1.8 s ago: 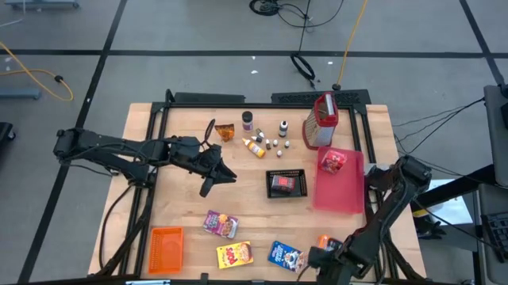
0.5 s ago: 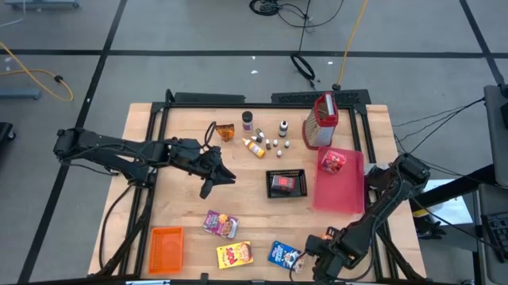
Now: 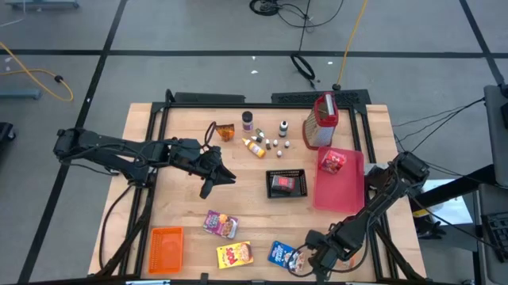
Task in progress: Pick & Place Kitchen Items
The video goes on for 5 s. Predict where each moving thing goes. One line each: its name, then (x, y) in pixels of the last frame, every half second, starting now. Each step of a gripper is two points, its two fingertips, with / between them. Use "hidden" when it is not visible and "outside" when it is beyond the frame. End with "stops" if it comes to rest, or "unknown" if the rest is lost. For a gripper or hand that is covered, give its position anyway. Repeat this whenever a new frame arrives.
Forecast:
robot's right gripper: (325, 262)/(327, 257) (324, 255)/(325, 253) (321, 251)/(321, 251) (318, 249)/(318, 249) (334, 233)/(334, 233) (345, 233)/(345, 233) (342, 239)/(347, 231) (338, 240)/(350, 226) (342, 244)/(352, 230) (336, 243)/(346, 231) (334, 244)/(343, 232)

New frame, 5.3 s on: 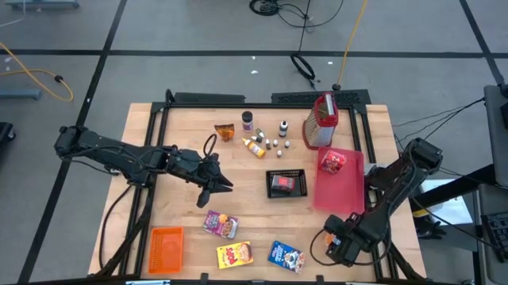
orange cereal box: (341, 245) (341, 243) (341, 241) (340, 242) (340, 245) (337, 248) (332, 254) (330, 257) (328, 261) stops
robot's right gripper: (336, 250)/(344, 237) (332, 249)/(341, 235) (330, 252)/(341, 237) (331, 245)/(341, 230) (334, 247)/(344, 231) (328, 252)/(337, 236) (323, 259)/(329, 242) (321, 266)/(325, 249) (321, 268)/(323, 250) (317, 269)/(319, 251) (319, 262)/(324, 246)

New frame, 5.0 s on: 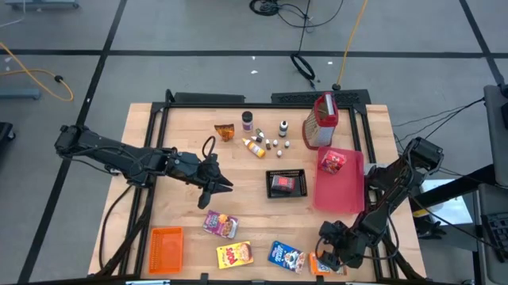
orange cereal box: (328, 264) (328, 264) (324, 259) (318, 241) (326, 212) (330, 190) (332, 178) (332, 172) (334, 172) (336, 173) (339, 174)
robot's right gripper: (319, 262)/(324, 246) (321, 263)/(324, 255) (319, 256)/(319, 255) (312, 237)/(312, 237) (324, 204)/(324, 204) (332, 181)/(332, 181) (335, 170)/(335, 170) (336, 166)/(336, 166) (334, 166)/(335, 165) (333, 161)/(337, 156) (330, 166)/(333, 161)

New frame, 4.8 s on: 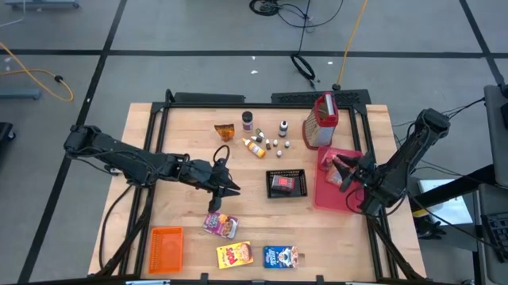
robot's left gripper: (240, 190)/(240, 194) (240, 190)/(240, 194) (239, 197)/(238, 201) (245, 212)/(244, 216) stops
robot's right gripper: (332, 161)/(336, 156) (315, 198)/(316, 192) (299, 240)/(297, 232) (294, 269)/(292, 261) (293, 273)/(290, 264) (293, 276)/(288, 256) (294, 276)/(289, 257) (287, 263)/(285, 245) (292, 270)/(289, 247) outside/(284, 264) (286, 273)/(287, 251)

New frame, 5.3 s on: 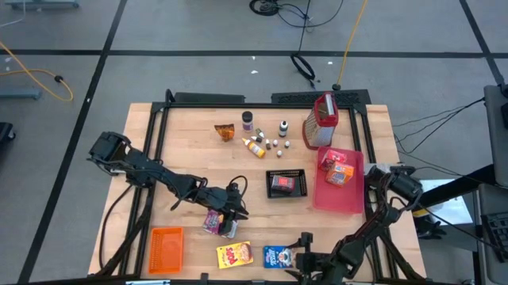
blue cereal box: (281, 256) (279, 255) (278, 254) (278, 253) (276, 251) (275, 253) (274, 254) (273, 252) (271, 251) (272, 248) (276, 244)
robot's right gripper: (285, 270)/(286, 248) (283, 269)/(284, 247) (283, 266)/(283, 244) (283, 264)/(284, 242) (282, 264)/(283, 243) (281, 267)/(281, 245) (281, 265)/(282, 244) (280, 260)/(282, 241) (280, 257)/(282, 243) (282, 252)/(282, 246) (281, 251)/(281, 251)

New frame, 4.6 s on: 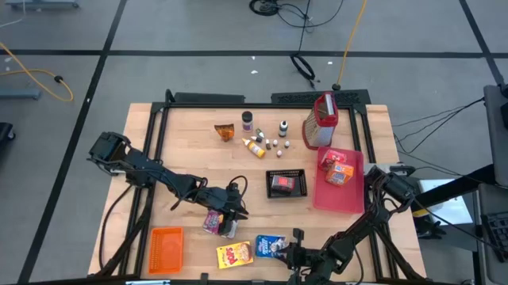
blue cereal box: (272, 247) (277, 243) (283, 228) (310, 212) (314, 200) (319, 188) (320, 185) (319, 186) stops
robot's right gripper: (282, 251)/(282, 247) (281, 251)/(281, 251) (289, 236)/(289, 236) (314, 222)/(314, 222) (325, 203)/(325, 203) (325, 194)/(325, 193) (324, 192)/(324, 192) (323, 196)/(324, 192) (323, 197)/(326, 190) (324, 209)/(324, 204) (317, 213)/(317, 213)

